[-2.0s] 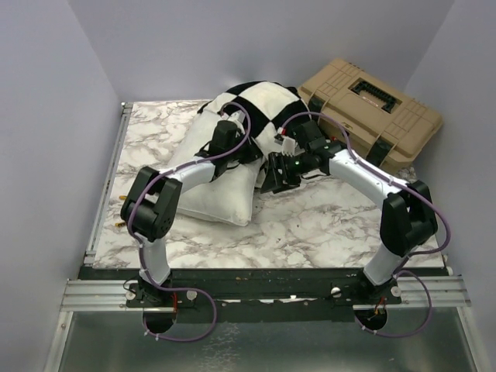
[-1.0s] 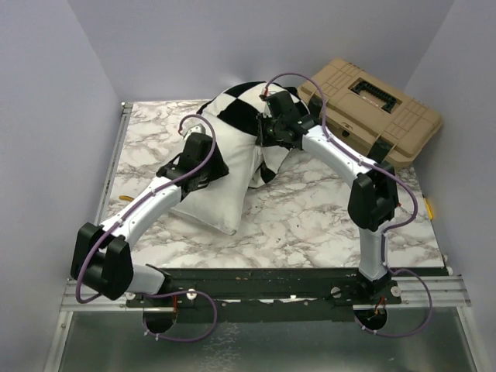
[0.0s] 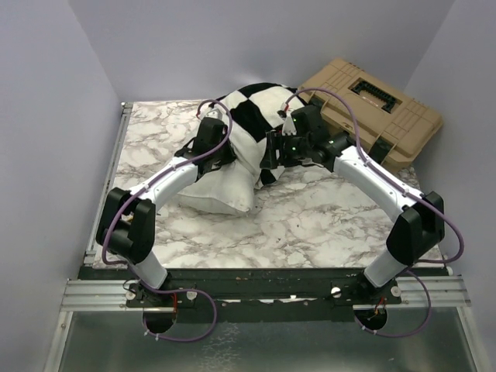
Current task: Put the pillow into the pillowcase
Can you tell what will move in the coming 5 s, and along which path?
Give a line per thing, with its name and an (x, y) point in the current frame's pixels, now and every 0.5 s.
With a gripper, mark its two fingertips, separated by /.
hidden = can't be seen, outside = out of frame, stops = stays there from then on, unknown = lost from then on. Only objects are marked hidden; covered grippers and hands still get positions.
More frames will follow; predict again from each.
white pillow: (222, 164) (221, 165) (219, 165) (213, 163) (217, 166) (218, 176) (219, 186) (219, 187) (218, 186) (218, 185) (212, 192)
black and white checkered pillowcase: (265, 124) (268, 124) (270, 124) (276, 131) (279, 134) (281, 143) (283, 153) (283, 154) (284, 153) (288, 155) (287, 163)
robot's left gripper: (235, 154)/(235, 154) (234, 155)/(234, 155) (236, 154)/(236, 154) (254, 143)/(254, 143) (257, 142)/(257, 142) (257, 151)/(257, 151) (257, 167)/(257, 167) (256, 165)/(256, 165) (257, 159)/(257, 159) (257, 151)/(257, 151) (237, 160)/(250, 158)
robot's right gripper: (262, 165)/(277, 163) (270, 171)/(283, 169) (269, 158)/(269, 158) (251, 171)/(251, 171) (251, 171)/(251, 171) (267, 207)/(271, 205) (260, 163)/(277, 158) (272, 173)/(278, 171) (264, 169)/(264, 169) (240, 166)/(240, 166) (246, 184)/(246, 184)

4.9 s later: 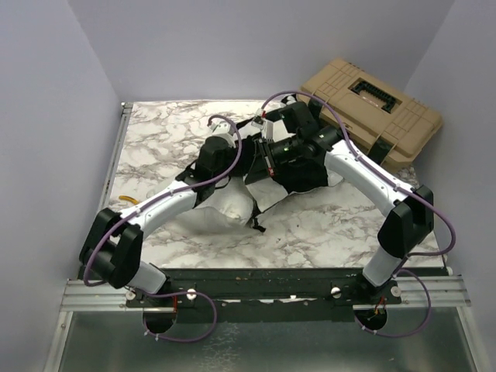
white pillow: (217, 188) (198, 203) (197, 205) (195, 207) (194, 210) (194, 212) (197, 209) (205, 202) (208, 202) (205, 178) (209, 171)
black and white checkered pillowcase: (288, 159) (285, 174) (285, 175) (285, 176) (284, 179) (285, 182) (289, 184) (293, 182) (295, 180) (302, 169) (307, 179)
robot's left gripper: (247, 160)/(255, 160) (219, 161)/(235, 152) (241, 163)/(246, 152) (244, 165)/(246, 159) (241, 158)/(241, 158) (249, 168)/(249, 168) (259, 169)/(259, 169) (209, 159)/(234, 157) (235, 159)/(237, 159) (258, 122)/(258, 122) (270, 117)/(270, 117)
robot's right gripper: (245, 182)/(245, 182) (246, 183)/(246, 183) (246, 184)/(246, 184) (246, 182)/(246, 182) (247, 140)/(261, 141) (235, 155)/(250, 159) (249, 172)/(249, 172) (261, 155)/(261, 155) (252, 143)/(252, 143) (235, 129)/(235, 129) (231, 122)/(231, 122)

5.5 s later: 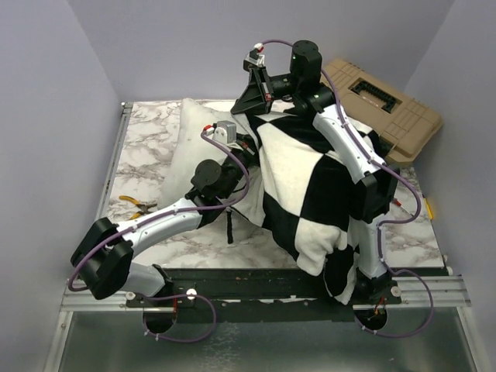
white pillow: (213, 163) (197, 172) (193, 175) (225, 200) (236, 201) (232, 207) (232, 205) (234, 193) (220, 165) (221, 161) (220, 160)
black and white checkered pillowcase: (312, 190) (299, 194) (295, 179) (292, 158) (302, 157) (304, 163) (303, 164) (299, 158) (292, 141) (298, 129) (298, 127)
robot's left gripper: (276, 132)/(276, 132) (261, 139)/(261, 139) (259, 138)/(259, 138) (261, 142)/(261, 142) (270, 132)/(270, 132) (232, 157)/(254, 157) (210, 183)/(235, 182) (250, 143)/(250, 143) (245, 131)/(245, 131) (258, 123)/(258, 123) (235, 100)/(235, 100)
robot's right gripper: (230, 114)/(230, 114) (232, 115)/(232, 115) (226, 117)/(226, 117) (229, 125)/(229, 125) (239, 132)/(239, 132) (248, 155)/(248, 155) (247, 161)/(247, 161) (233, 147)/(233, 147) (220, 126)/(220, 126) (217, 118)/(217, 118) (207, 101)/(207, 101)

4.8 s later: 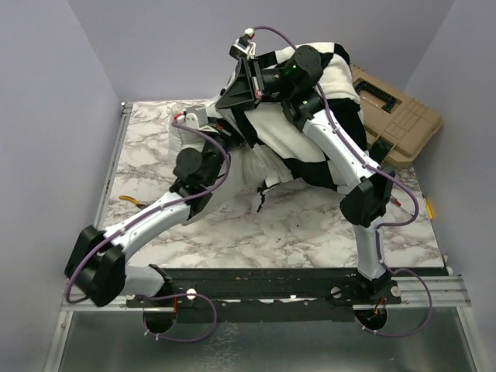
white pillow: (221, 159) (217, 162) (213, 176) (206, 194) (198, 193) (205, 192) (236, 203) (260, 214) (257, 213) (255, 213) (249, 209)
black and white checkered pillowcase: (301, 122) (295, 134) (289, 153) (285, 173) (286, 177) (288, 166) (254, 150) (199, 148) (198, 147) (197, 145) (200, 140)
robot's left gripper: (249, 109)/(249, 109) (241, 101)/(241, 101) (244, 132)/(244, 132) (199, 158)/(222, 153) (227, 179)/(250, 182) (248, 186)/(248, 186) (266, 150)/(266, 150) (255, 158)/(255, 158) (241, 155)/(241, 155) (238, 156)/(238, 156) (232, 156)/(232, 156)
robot's right gripper: (214, 109)/(214, 109) (211, 101)/(211, 101) (210, 131)/(210, 131) (226, 161)/(226, 161) (229, 164)/(229, 164) (233, 145)/(233, 145) (209, 134)/(209, 134) (231, 124)/(245, 134) (256, 149)/(275, 147) (247, 155)/(260, 152) (253, 145)/(253, 145)

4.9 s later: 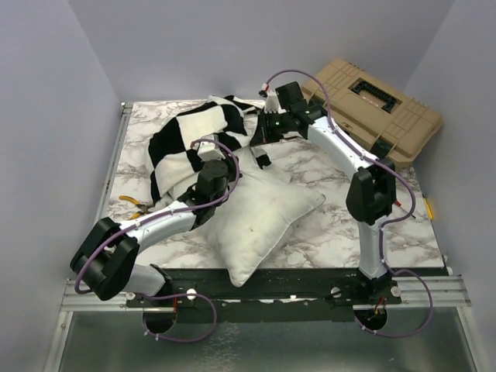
white pillow: (253, 212) (228, 192) (198, 161) (201, 164) (208, 159) (221, 142) (213, 150) (209, 153) (211, 153) (209, 152) (198, 153)
black and white checkered pillowcase: (197, 144) (220, 130) (263, 138) (262, 135) (262, 131) (268, 127) (267, 125) (267, 124) (266, 124) (264, 126) (261, 130)
robot's left gripper: (235, 157)/(235, 157) (222, 137)/(222, 137) (219, 130)/(233, 128) (174, 181)/(201, 172) (226, 172)/(226, 172) (263, 124)/(263, 124) (227, 157)/(227, 157) (225, 161)/(225, 161) (226, 161)/(226, 161) (241, 142)/(241, 142) (202, 151)/(225, 149)
robot's right gripper: (251, 145)/(251, 145) (256, 163)/(256, 163) (256, 169)/(256, 169) (248, 166)/(248, 166) (246, 169)/(246, 169) (246, 158)/(247, 159) (256, 148)/(273, 151) (259, 177)/(279, 173) (269, 165)/(270, 165) (249, 168)/(249, 168) (248, 173)/(248, 173)

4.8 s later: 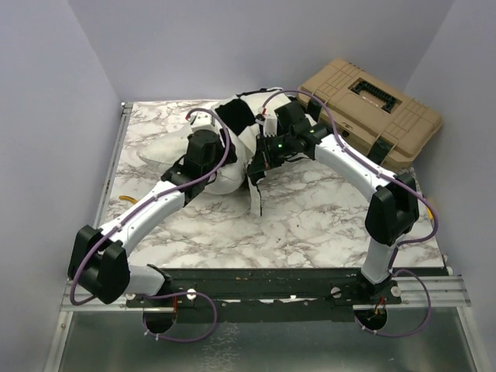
white pillow: (201, 153) (193, 153) (193, 169) (184, 182) (198, 173) (208, 170) (200, 177) (199, 178) (199, 178) (208, 178) (202, 187)
black and white checkered pillowcase: (262, 129) (259, 131) (259, 134) (259, 136) (264, 133) (265, 134) (265, 141) (265, 142) (265, 143) (268, 144) (268, 154)
robot's left gripper: (215, 149)/(234, 146) (202, 152)/(226, 153) (191, 125)/(218, 134) (222, 170)/(233, 175) (241, 135)/(241, 135) (245, 131)/(245, 131) (241, 144)/(241, 144) (241, 145)/(241, 145) (242, 146)/(242, 146) (248, 137)/(248, 137) (240, 153)/(253, 152)
robot's right gripper: (250, 173)/(250, 173) (244, 171)/(244, 171) (242, 173)/(242, 173) (240, 173)/(240, 173) (238, 165)/(238, 165) (242, 172)/(242, 173) (248, 177)/(266, 171) (246, 162)/(263, 156) (244, 154)/(244, 154) (240, 162)/(240, 162) (247, 188)/(247, 188)

